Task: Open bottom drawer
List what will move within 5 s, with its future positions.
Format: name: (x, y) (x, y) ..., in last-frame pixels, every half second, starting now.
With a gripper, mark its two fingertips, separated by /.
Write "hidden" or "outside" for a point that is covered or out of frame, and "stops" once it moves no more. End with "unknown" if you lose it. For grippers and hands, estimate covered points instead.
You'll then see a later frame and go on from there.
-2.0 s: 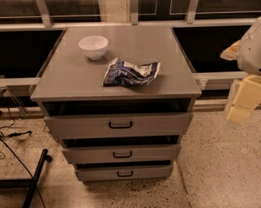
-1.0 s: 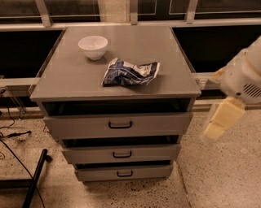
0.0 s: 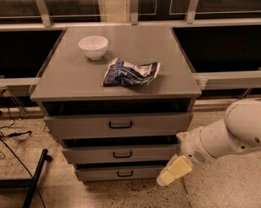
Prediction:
robot gripper with yellow fingers: (177, 135)/(160, 183) (176, 141)/(160, 188) (175, 147)/(159, 193) (175, 155)/(159, 200) (174, 157)/(162, 205) (171, 154)/(164, 205) (170, 151)/(170, 204) (169, 149)/(170, 201) (169, 151)/(170, 201) (168, 154)/(171, 201) (167, 156)/(172, 202)

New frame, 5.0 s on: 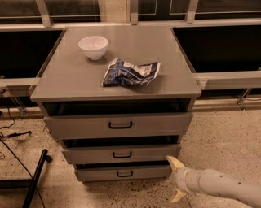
robot gripper with yellow fingers: (167, 156)/(172, 202) (173, 159)/(175, 202) (176, 160)/(175, 202) (172, 163)/(172, 204) (167, 167)/(169, 206) (164, 168)/(165, 206) (161, 168)/(162, 206) (158, 166)/(159, 204) (155, 165)/(155, 202) (153, 164)/(153, 201) (151, 163)/(152, 199)

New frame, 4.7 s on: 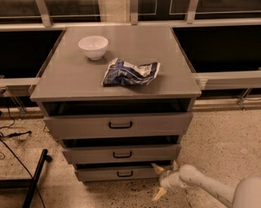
robot gripper with yellow fingers: (152, 164)/(153, 200) (151, 162)/(152, 198) (150, 161)/(151, 197) (149, 160)/(150, 195) (148, 160)/(150, 194) (148, 162)/(151, 196) (148, 163)/(152, 197) (148, 163)/(152, 198) (148, 163)/(152, 199) (148, 165)/(153, 201) (150, 167)/(155, 204)

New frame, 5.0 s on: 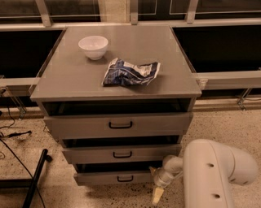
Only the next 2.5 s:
gray drawer with black handle: (124, 174) (124, 177) (124, 179) (124, 180) (124, 183) (124, 184)
robot gripper with yellow fingers: (150, 167)/(155, 204) (154, 172)/(159, 206) (156, 174)/(160, 206) (157, 176)/(162, 206) (159, 181)/(166, 206) (161, 183)/(168, 206)

